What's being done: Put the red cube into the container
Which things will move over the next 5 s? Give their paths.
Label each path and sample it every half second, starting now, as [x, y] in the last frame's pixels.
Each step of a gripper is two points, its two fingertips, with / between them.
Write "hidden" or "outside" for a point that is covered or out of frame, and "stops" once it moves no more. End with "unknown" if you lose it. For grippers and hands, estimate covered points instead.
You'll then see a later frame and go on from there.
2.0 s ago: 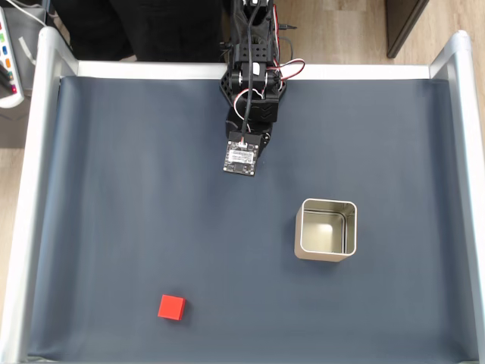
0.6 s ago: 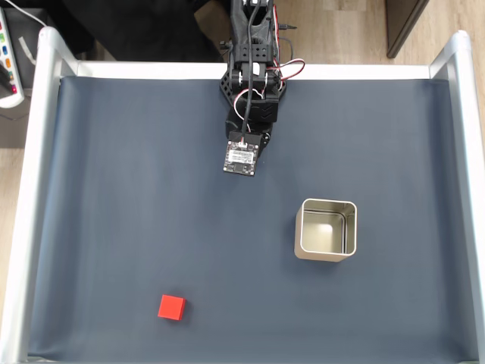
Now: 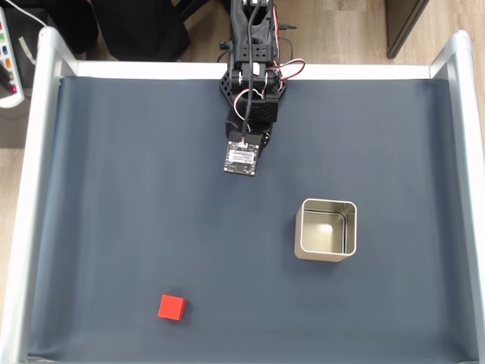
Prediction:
gripper: [246, 157]/[246, 157] [244, 161]/[244, 161] [234, 184]/[234, 184] [230, 202]/[230, 202] [202, 229]/[202, 229] [171, 259]/[197, 269] [158, 291]/[193, 306] [154, 304]/[188, 319] [156, 307]/[190, 322] [161, 310]/[175, 315] [168, 308]/[182, 313]

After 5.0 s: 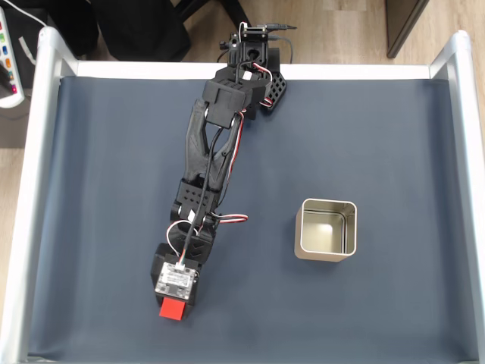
red cube: [173, 308] [231, 266] [294, 243] [312, 232] [330, 222] [328, 231] stops
gripper: [168, 308]/[182, 313] [218, 272]/[234, 274] [287, 252]/[302, 250] [320, 239]/[335, 233] [322, 232]/[336, 227] [321, 232]/[345, 223] [315, 233]/[323, 230] [264, 213]/[264, 213] [244, 197]/[244, 197] [247, 172]/[247, 172] [248, 157]/[248, 157]

